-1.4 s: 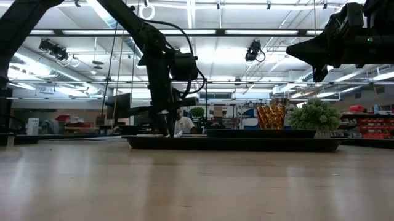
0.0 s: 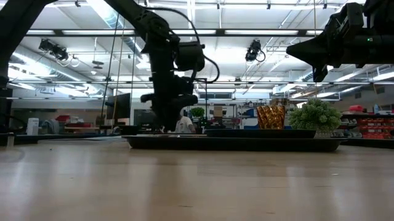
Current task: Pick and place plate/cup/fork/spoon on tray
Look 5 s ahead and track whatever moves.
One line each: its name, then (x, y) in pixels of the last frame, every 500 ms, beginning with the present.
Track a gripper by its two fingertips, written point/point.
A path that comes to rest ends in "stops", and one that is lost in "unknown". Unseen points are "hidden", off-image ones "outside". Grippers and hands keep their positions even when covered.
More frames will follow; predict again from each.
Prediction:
left gripper: (173, 131)/(165, 132) (211, 115)/(207, 114) outside outside outside outside outside outside outside outside outside

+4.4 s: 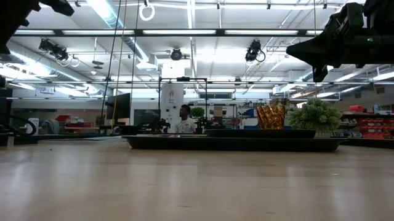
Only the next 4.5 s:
left gripper: outside outside outside (82, 19)/(81, 18) (86, 22)/(84, 21) (89, 25)/(88, 23) (92, 27)/(91, 25) (89, 25)/(88, 24) stops
right gripper: (286, 51)/(288, 48) (286, 52)/(288, 49) (287, 53)/(288, 50) (288, 55)/(289, 53) (292, 65)/(293, 62) (296, 75)/(298, 72) (300, 82)/(301, 80) stops

